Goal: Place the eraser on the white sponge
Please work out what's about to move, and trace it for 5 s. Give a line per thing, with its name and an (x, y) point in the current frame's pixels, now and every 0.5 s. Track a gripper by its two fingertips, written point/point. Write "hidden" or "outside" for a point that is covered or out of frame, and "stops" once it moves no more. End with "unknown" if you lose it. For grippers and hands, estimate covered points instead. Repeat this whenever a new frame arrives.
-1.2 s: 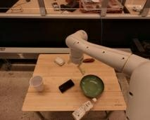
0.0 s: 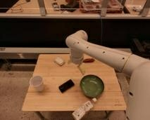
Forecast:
black rectangular eraser: (67, 86) (67, 86) (67, 86) (67, 86) (67, 86) (67, 86) (67, 86) (65, 85) (64, 76) (62, 67) (60, 58)
robot's right gripper: (82, 73)/(69, 64) (82, 73)/(69, 64) (82, 74)/(69, 65) (75, 83)/(65, 72) (76, 90)/(66, 78) (74, 92)/(66, 79) (71, 88)/(63, 77) (69, 84)/(65, 80) (67, 75)/(66, 75) (66, 64)/(65, 63) (64, 57)/(64, 56)

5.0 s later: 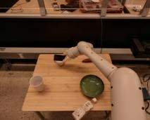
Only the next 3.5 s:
black rectangular eraser: (60, 58) (59, 57) (57, 56) (58, 55) (59, 56) (59, 58) (59, 59) (59, 59)
robot's right gripper: (64, 57)/(64, 56) (63, 56)/(63, 55) (60, 56)/(60, 55) (62, 54)/(62, 53) (62, 58)/(63, 52) (62, 62)/(63, 51) (61, 62)/(62, 52) (62, 61)/(62, 51)

